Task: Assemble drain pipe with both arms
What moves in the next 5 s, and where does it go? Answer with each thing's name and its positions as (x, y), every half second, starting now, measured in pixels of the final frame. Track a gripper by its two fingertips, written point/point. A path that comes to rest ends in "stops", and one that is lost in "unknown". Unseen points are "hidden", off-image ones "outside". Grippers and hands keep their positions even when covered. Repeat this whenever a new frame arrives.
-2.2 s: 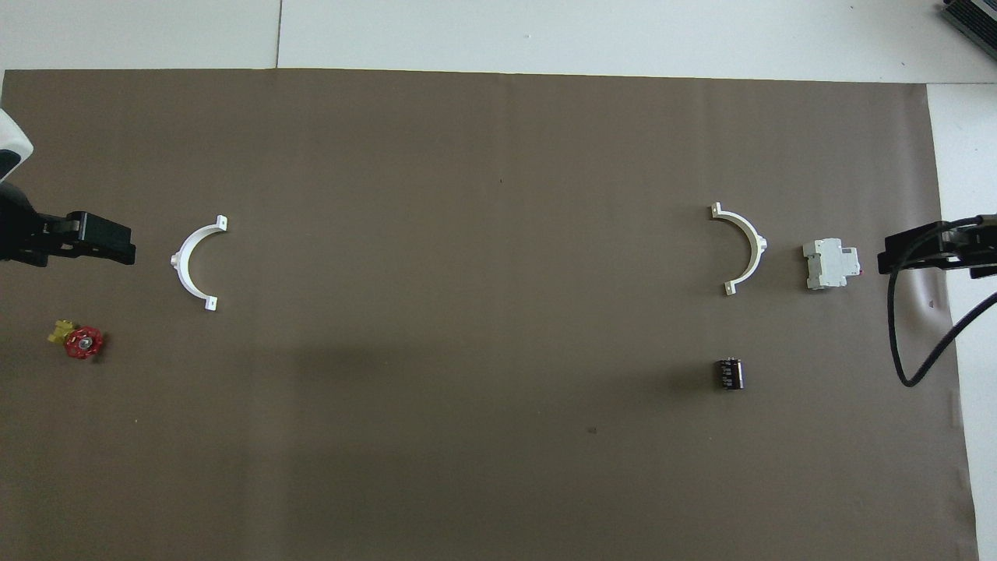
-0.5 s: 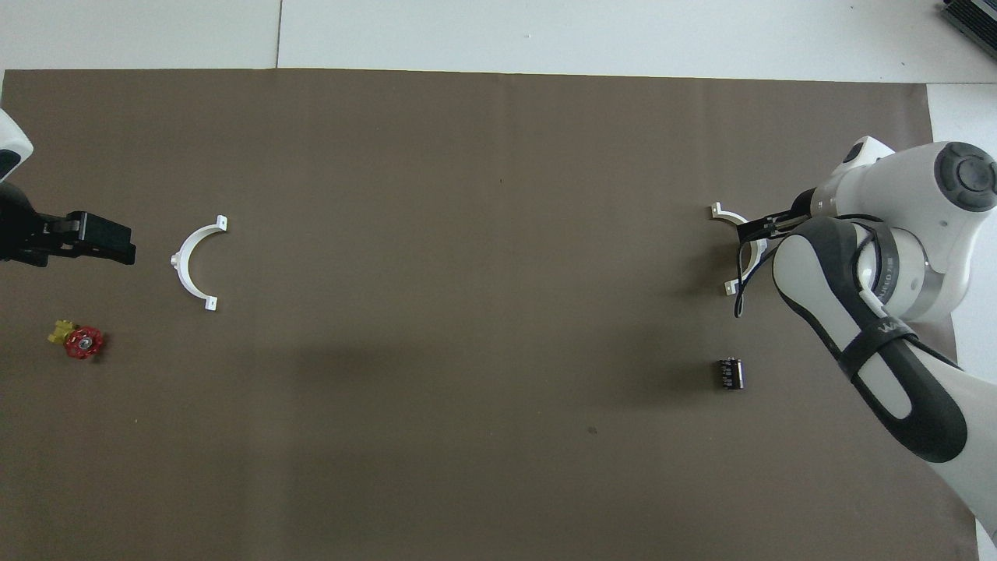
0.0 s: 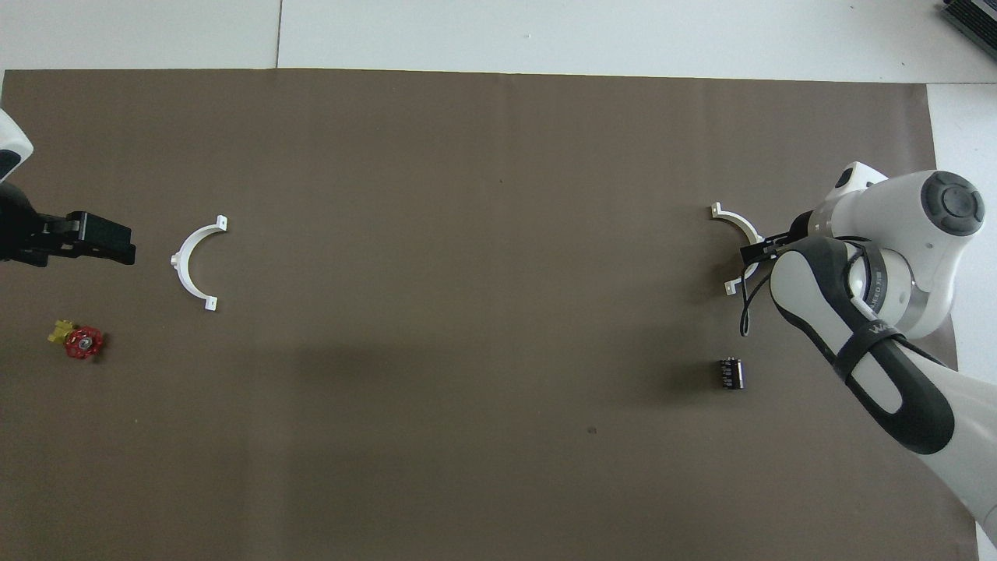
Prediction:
white half-ring pipe clamp: (740, 248) (740, 248) (735, 249) (709, 222) (626, 232) (572, 243) (503, 267) (481, 277) (473, 283) stops
robot's right gripper: (790, 239)/(745, 253) (768, 244)/(745, 250) (761, 242)/(750, 244) (737, 223)/(725, 223) (653, 235)/(640, 234) (561, 260)/(549, 258) (515, 275)/(503, 273) (497, 284)/(485, 282) (492, 288)/(480, 286) (515, 283)/(465, 277) (632, 230)/(570, 218)

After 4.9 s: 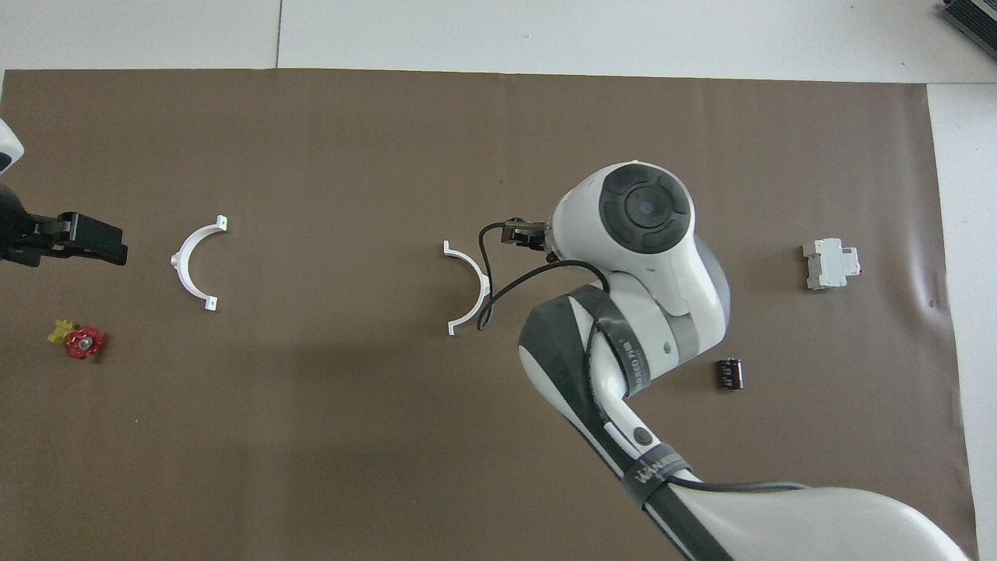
robot's left gripper: (116, 253)/(34, 255) (128, 246)/(54, 248) (175, 255)/(111, 255) (190, 251)/(132, 248) (189, 245)/(130, 246) (200, 244)/(143, 249) (204, 244)/(148, 247) (211, 251)/(156, 254) (208, 252)/(157, 253) (194, 253)/(177, 253) (184, 257)/(172, 257)
robot's right gripper: (585, 248)/(525, 238) (749, 207)/(684, 196) (896, 237)/(820, 225) (951, 279)/(870, 270) (977, 276)/(893, 273) (973, 278)/(890, 274) (969, 278)/(885, 274) (969, 278)/(885, 274) (969, 278)/(885, 274) (973, 266)/(889, 262) (973, 258)/(889, 256)

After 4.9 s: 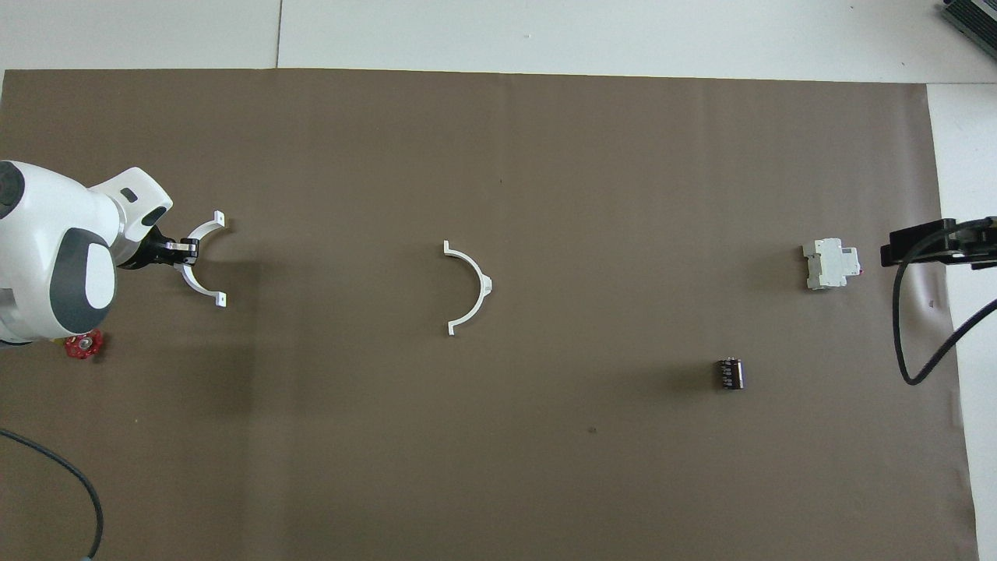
white half-ring pipe clamp: (199, 259) (161, 264) (159, 263) (230, 246) (289, 231) (337, 232) (382, 244) (386, 259) (400, 273) (409, 279) (411, 278)
robot's left gripper: (188, 256)/(176, 256) (139, 265)/(125, 265) (141, 265)/(126, 266) (214, 252)/(199, 254) (276, 234)/(262, 237) (332, 239)/(319, 242) (370, 256)/(357, 258) (368, 258)/(355, 259) (385, 270)/(373, 270) (393, 275)/(381, 276) (396, 275)/(384, 276)

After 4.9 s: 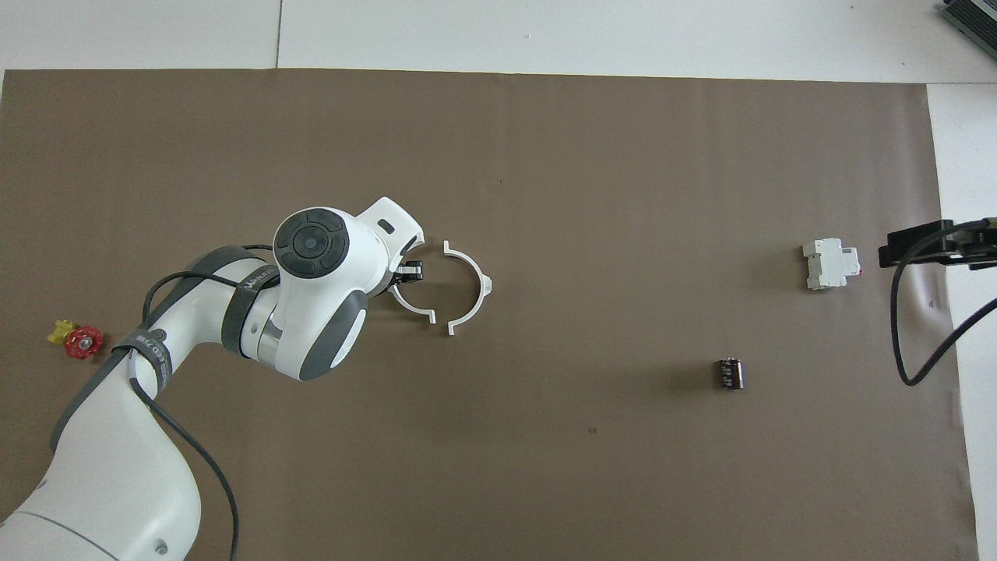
white half-ring pipe clamp: (410, 277) (414, 280) (417, 283) (420, 286) stops
robot's left gripper: (394, 275)/(383, 276) (402, 277)/(390, 278) (402, 279)/(390, 279) (406, 282)/(394, 282) (405, 282)/(393, 282) (405, 282)/(393, 282) (409, 284)/(397, 284) (412, 286)/(400, 286) (412, 285)/(401, 285) (427, 283)/(386, 283) (432, 282)/(378, 282)

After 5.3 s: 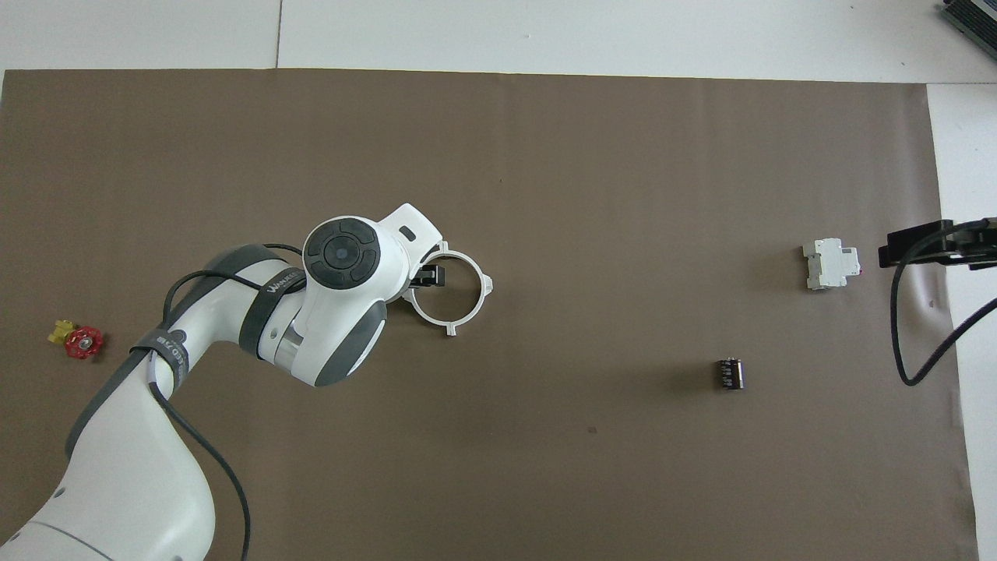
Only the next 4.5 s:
robot's left gripper: (424, 276)/(370, 277) (366, 252)/(304, 252) (282, 232)/(213, 233) (113, 240)/(31, 244) (89, 264)/(0, 267) (95, 276)/(7, 278) (80, 289)/outside stops

